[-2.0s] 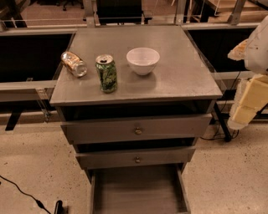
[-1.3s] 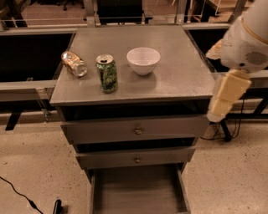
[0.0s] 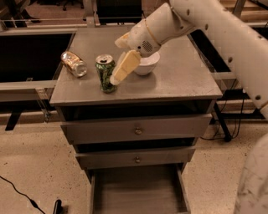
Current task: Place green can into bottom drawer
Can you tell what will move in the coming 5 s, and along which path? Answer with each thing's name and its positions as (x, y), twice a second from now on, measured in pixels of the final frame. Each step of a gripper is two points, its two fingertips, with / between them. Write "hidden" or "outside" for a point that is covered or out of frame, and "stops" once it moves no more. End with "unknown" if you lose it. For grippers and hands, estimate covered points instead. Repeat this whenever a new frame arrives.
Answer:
green can: (107, 74) (107, 74) (106, 74) (117, 84) (143, 106) (157, 131) (161, 134) (166, 149) (164, 155) (156, 168) (141, 190)
robot gripper: (113, 82)/(116, 43) (101, 75)/(102, 55) (95, 74)/(97, 59) (108, 85)/(108, 68) (136, 109)/(134, 87) (149, 135)/(146, 114) (153, 138)/(152, 117) (159, 153)/(160, 134) (156, 157)/(158, 140) (149, 169)/(151, 153) (134, 192)/(137, 176)

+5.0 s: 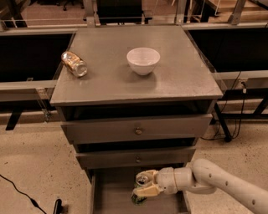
green can: (141, 190) (139, 193) (138, 196) (138, 200) (138, 203) (136, 206) (131, 208) (133, 205) (135, 203) (139, 196) (138, 195)
robot gripper: (134, 192)/(137, 176) (133, 194)/(136, 179) (132, 198)/(135, 183) (131, 201)/(135, 187) (131, 204)/(135, 189) (128, 209)/(131, 194) (124, 211)/(127, 197) (126, 209)/(130, 194) (128, 206)/(133, 191) (132, 201)/(136, 187) (131, 200)/(136, 186)

